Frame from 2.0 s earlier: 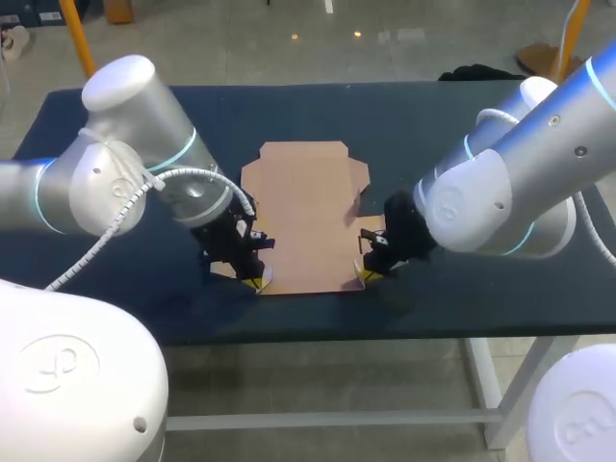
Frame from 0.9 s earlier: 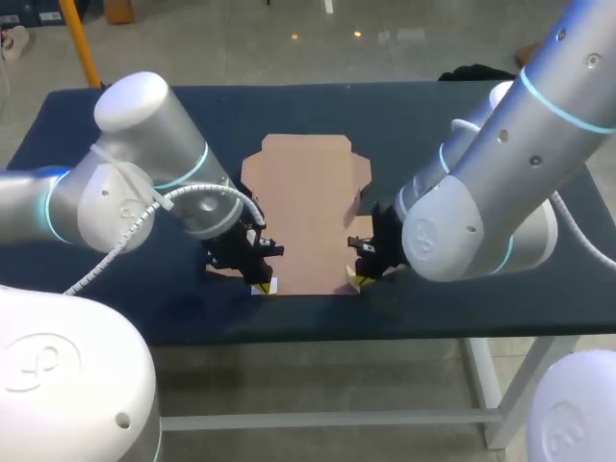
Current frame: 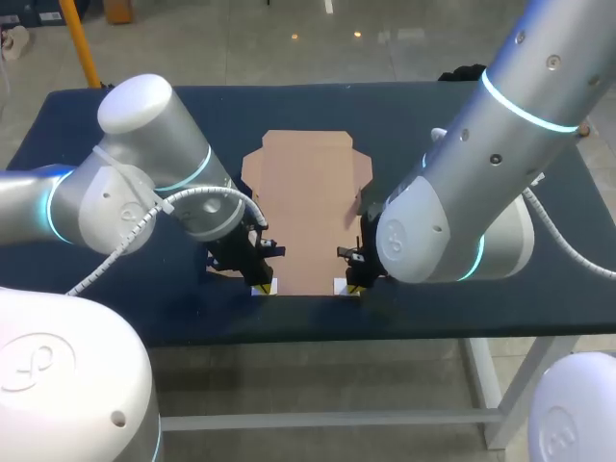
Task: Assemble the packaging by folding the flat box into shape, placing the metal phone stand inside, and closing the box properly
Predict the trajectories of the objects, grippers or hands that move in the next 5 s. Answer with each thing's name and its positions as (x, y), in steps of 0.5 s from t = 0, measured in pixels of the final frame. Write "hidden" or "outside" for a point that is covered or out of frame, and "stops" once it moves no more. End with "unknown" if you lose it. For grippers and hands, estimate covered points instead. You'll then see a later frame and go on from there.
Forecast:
robot's left gripper: (264, 286) (262, 280) (251, 266) (242, 249) (230, 230) (217, 220) (215, 204) (207, 177) (205, 164) (203, 157) (201, 157)
robot's right gripper: (356, 288) (361, 279) (382, 267) (398, 249) (410, 229) (417, 217) (418, 213) (420, 189) (403, 180) (391, 181) (382, 179)

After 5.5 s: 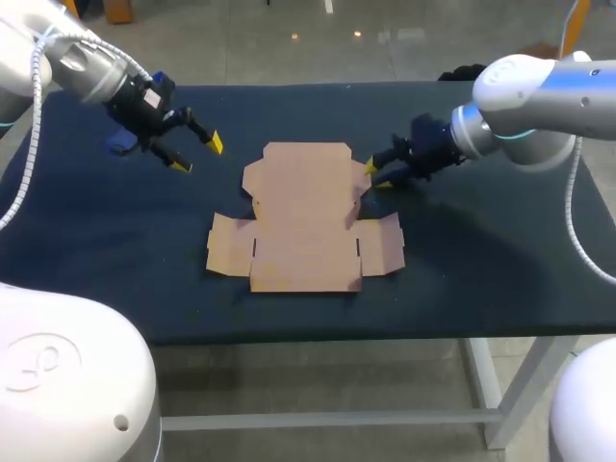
brown cardboard box: (306, 220) (305, 220) (305, 220) (305, 217) (306, 214) (306, 211) (306, 203) (304, 193) (303, 184) (303, 177) (301, 169)
robot's left gripper: (199, 156) (197, 156) (195, 160) (199, 162) (204, 158) (203, 161) (198, 152) (198, 145) (208, 135) (219, 128) (231, 120)
robot's right gripper: (376, 177) (365, 175) (362, 173) (357, 166) (363, 155) (364, 156) (365, 146) (366, 139) (367, 131) (369, 125) (367, 119)

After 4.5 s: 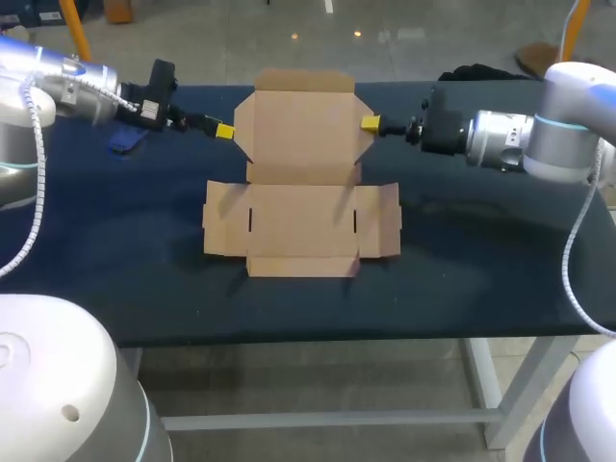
brown cardboard box: (303, 177) (301, 169) (298, 164) (296, 160) (295, 158) (295, 157) (295, 154) (295, 147) (298, 135) (304, 125) (307, 120)
robot's left gripper: (219, 128) (231, 120) (246, 117) (257, 117) (264, 117) (265, 117) (265, 117) (265, 111) (267, 99) (273, 88) (275, 85)
robot's right gripper: (369, 125) (367, 119) (364, 114) (363, 110) (361, 108) (361, 107) (362, 107) (373, 100) (397, 113) (410, 132) (411, 133)

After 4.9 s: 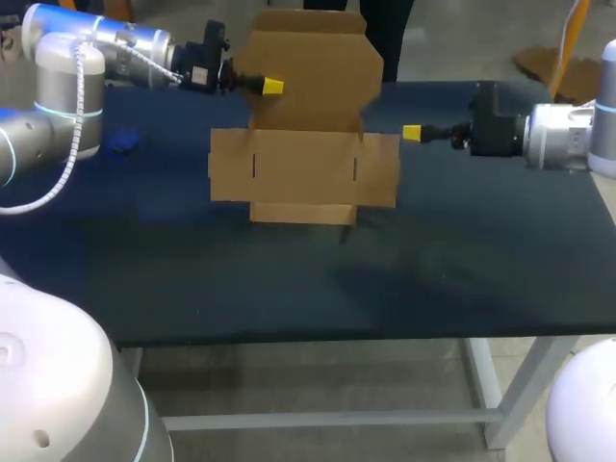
brown cardboard box: (306, 121) (308, 117) (311, 115) (314, 113) (318, 112) (323, 116) (327, 120) (326, 120) (326, 125) (324, 130) (324, 134)
robot's left gripper: (275, 85) (275, 84) (277, 81) (281, 81) (284, 78) (289, 80) (292, 90) (290, 91) (292, 93) (290, 101) (290, 106)
robot's right gripper: (411, 133) (405, 129) (402, 149) (402, 159) (385, 179) (379, 197) (374, 213) (361, 227) (354, 236) (353, 242) (344, 241)

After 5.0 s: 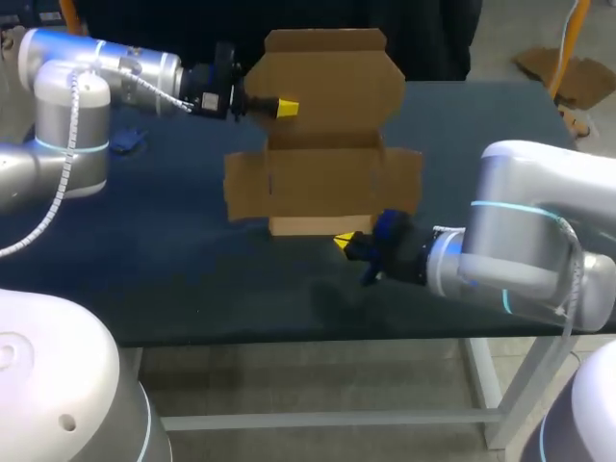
brown cardboard box: (324, 134) (323, 135) (323, 135) (323, 135) (323, 135) (323, 135) (323, 136) (324, 137) (324, 139) (324, 145) (324, 151)
robot's left gripper: (290, 106) (289, 108) (289, 108) (289, 108) (289, 108) (289, 108) (289, 109) (289, 109) (290, 114) (290, 129) (289, 142)
robot's right gripper: (344, 241) (343, 242) (333, 237) (327, 231) (324, 226) (324, 226) stops

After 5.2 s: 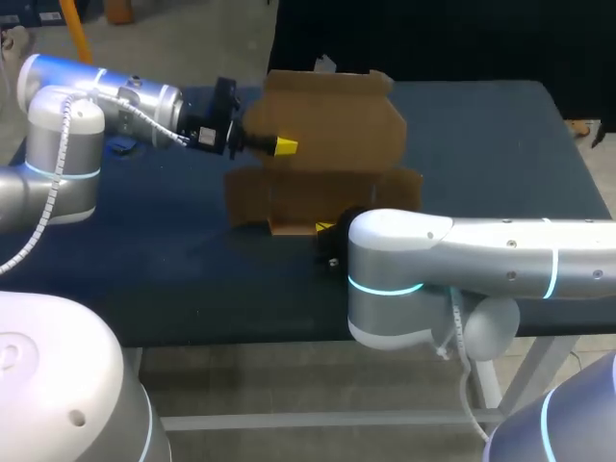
robot's left gripper: (288, 145) (288, 154) (288, 160) stops
robot's right gripper: (324, 231) (324, 231) (324, 231) (324, 231) (325, 231) (323, 231) (338, 240) (365, 244) (388, 250) (411, 253) (438, 248)

